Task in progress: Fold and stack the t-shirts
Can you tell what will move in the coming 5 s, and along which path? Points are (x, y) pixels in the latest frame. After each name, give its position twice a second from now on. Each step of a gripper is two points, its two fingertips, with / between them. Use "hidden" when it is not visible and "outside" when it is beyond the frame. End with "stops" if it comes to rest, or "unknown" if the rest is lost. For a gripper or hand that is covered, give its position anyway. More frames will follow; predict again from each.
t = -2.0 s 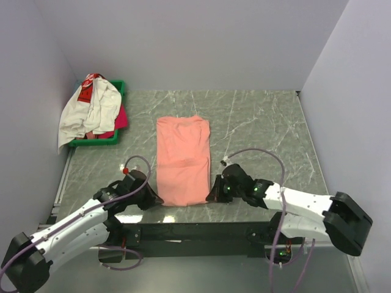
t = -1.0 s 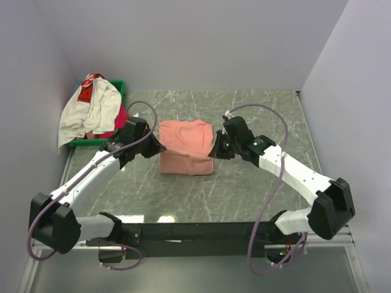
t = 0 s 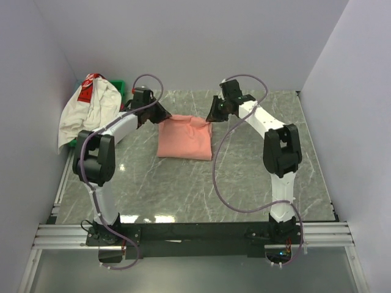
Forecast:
robot's left gripper: (168, 117)/(170, 115) (158, 113)/(164, 107) (166, 124)/(173, 119) (169, 121)/(174, 118) (171, 120)/(171, 120) (162, 116)/(162, 116) (155, 118)/(160, 114) (162, 114)/(163, 113) (173, 145)/(173, 145) (174, 140)/(174, 140) (194, 142)/(194, 142)
robot's right gripper: (207, 120)/(209, 121) (215, 114)/(223, 117) (207, 122)/(215, 124) (208, 124)/(213, 126) (210, 122)/(210, 122) (206, 117)/(206, 117) (205, 112)/(212, 114) (196, 110)/(202, 113) (191, 133)/(195, 137) (204, 129)/(208, 133) (207, 129)/(215, 133)

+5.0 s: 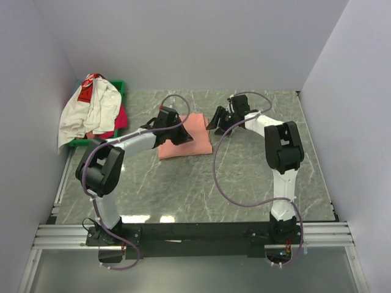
salmon pink t-shirt: (183, 136) (183, 136) (183, 136) (183, 136) (184, 136) (214, 138) (259, 154) (280, 169) (289, 180) (291, 182) (291, 183)
robot's left gripper: (192, 139)/(192, 139) (195, 151)/(195, 151) (196, 151)/(196, 151) (196, 151)/(196, 151) (195, 148)/(195, 148) (189, 127)/(189, 127) (186, 133)/(187, 133) (186, 137)/(187, 137) stops
robot's right gripper: (207, 129)/(214, 133) (203, 129)/(211, 133) (200, 129)/(207, 133) (199, 127)/(208, 131) (204, 132)/(204, 132) (233, 140)/(233, 140) (277, 166)/(277, 166) (298, 186)/(298, 186) (307, 201)/(307, 201) (308, 199)/(309, 203) (302, 171)/(309, 188)

